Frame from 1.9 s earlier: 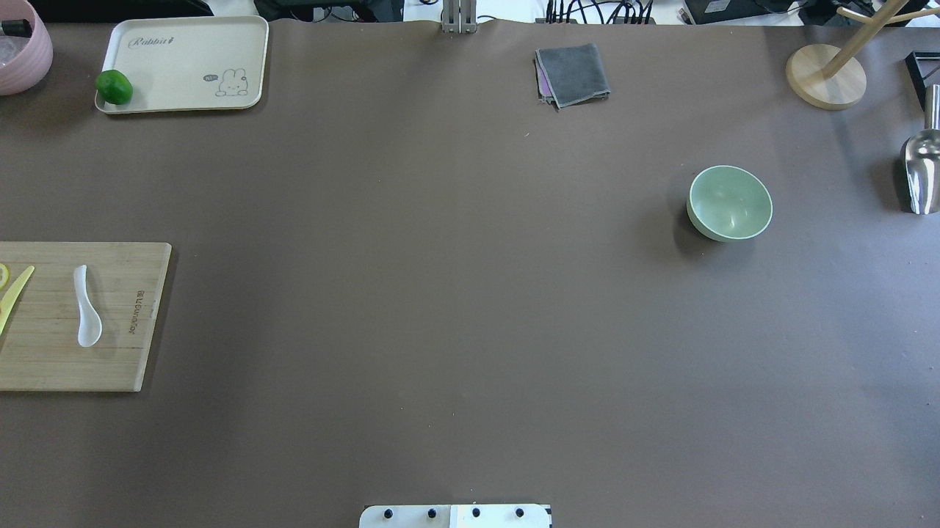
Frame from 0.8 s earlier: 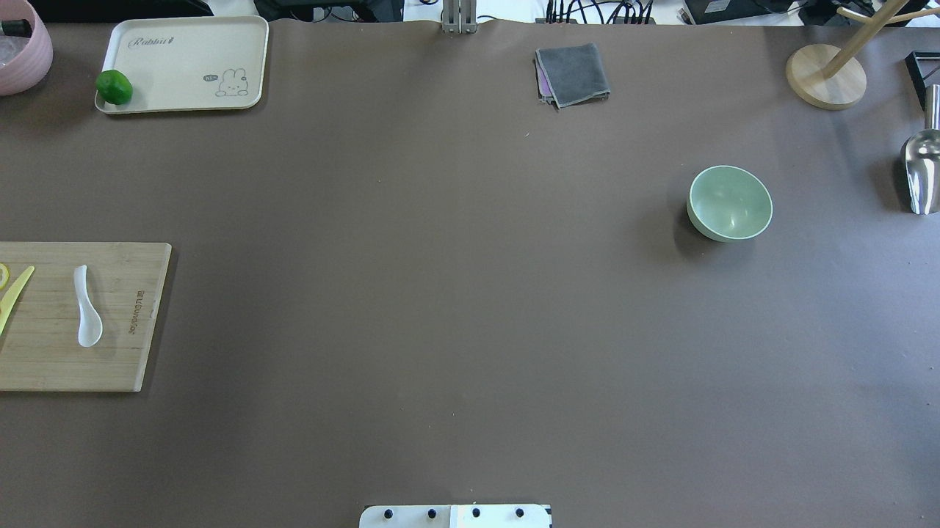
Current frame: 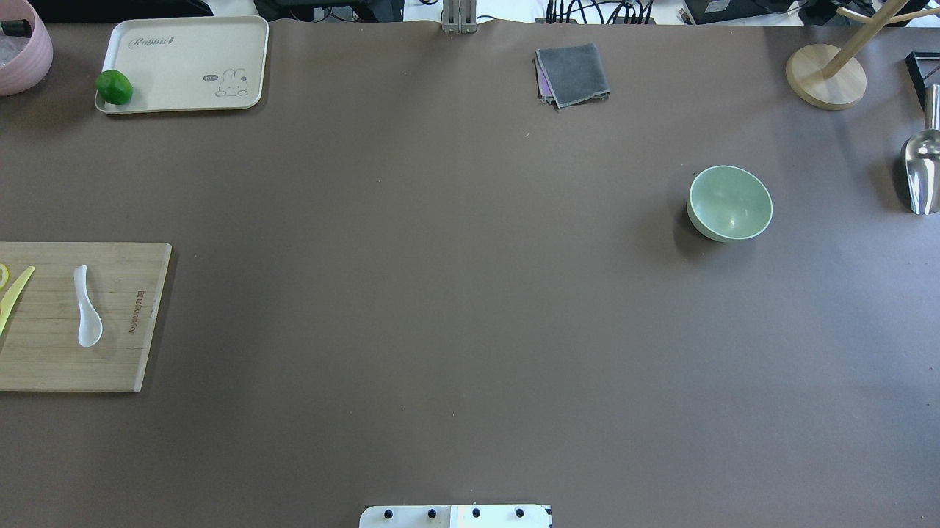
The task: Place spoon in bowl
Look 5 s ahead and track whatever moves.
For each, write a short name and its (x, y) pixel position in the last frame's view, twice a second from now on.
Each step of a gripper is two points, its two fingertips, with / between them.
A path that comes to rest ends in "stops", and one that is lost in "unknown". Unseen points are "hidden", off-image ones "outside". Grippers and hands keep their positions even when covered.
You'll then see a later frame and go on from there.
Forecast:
light green bowl: (730, 204) (730, 204) (730, 204) (730, 204) (730, 204) (719, 201) (671, 185) (531, 203) (459, 233) (442, 248) (442, 248)
robot's right gripper: outside outside (865, 168)/(921, 162) (777, 182)/(829, 185) (743, 201)/(789, 208) (740, 208)/(752, 211) (688, 192)/(690, 193) (561, 207)/(563, 208) (482, 249)/(484, 250) (467, 226)/(499, 238) (557, 142)/(614, 158)

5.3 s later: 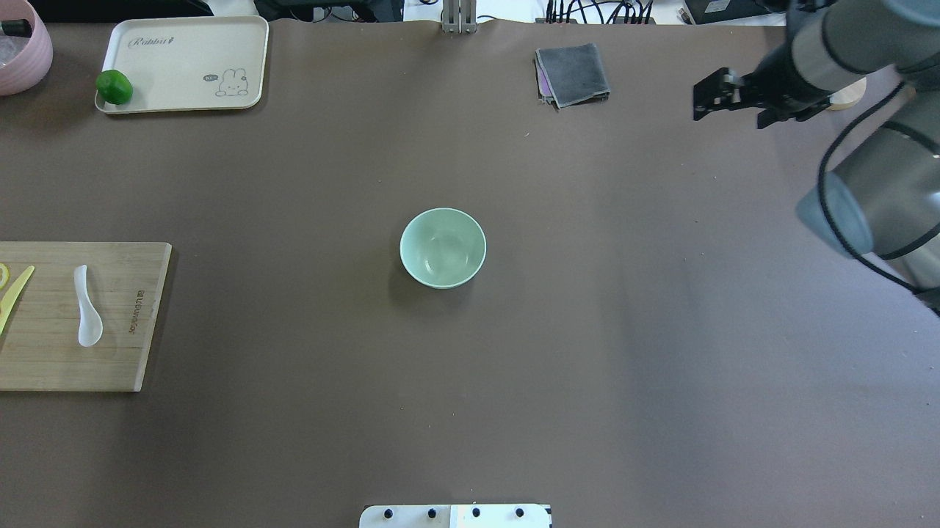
white soup spoon: (87, 308) (87, 308) (87, 308) (87, 308) (86, 308) (99, 302) (209, 249) (333, 213) (413, 230) (437, 239) (436, 238)
robot's left gripper: outside outside/(35, 269) (43, 292)/(88, 272) (67, 293)/(95, 282) (76, 296)/(98, 288) (94, 289)/(103, 286) (204, 228)/(212, 224) (349, 197)/(357, 192) (413, 216)/(421, 211) (418, 237)/(445, 221) (393, 238)/(441, 212)
robot's right gripper: (691, 115)/(750, 122) (849, 112)/(909, 112) (884, 121)/outside (886, 123)/outside (886, 123)/outside (885, 123)/outside (887, 125)/outside (890, 129)/outside (890, 130)/outside stops

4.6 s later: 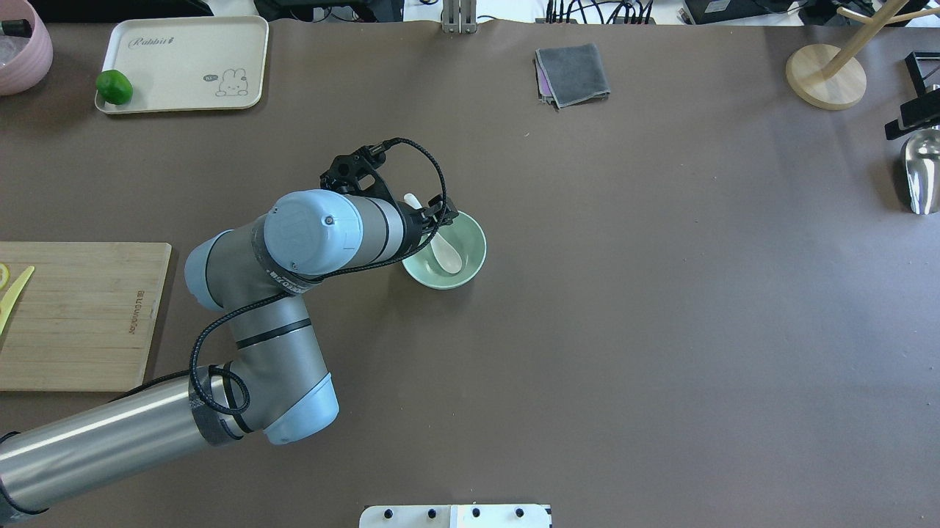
robot's left gripper: (413, 239)/(448, 218) (373, 238)/(423, 215) (240, 204)/(304, 198) (41, 142)/(112, 154) outside outside outside outside outside outside outside
robot's right gripper: (891, 132)/outside (901, 140)/outside outside outside outside outside outside stops

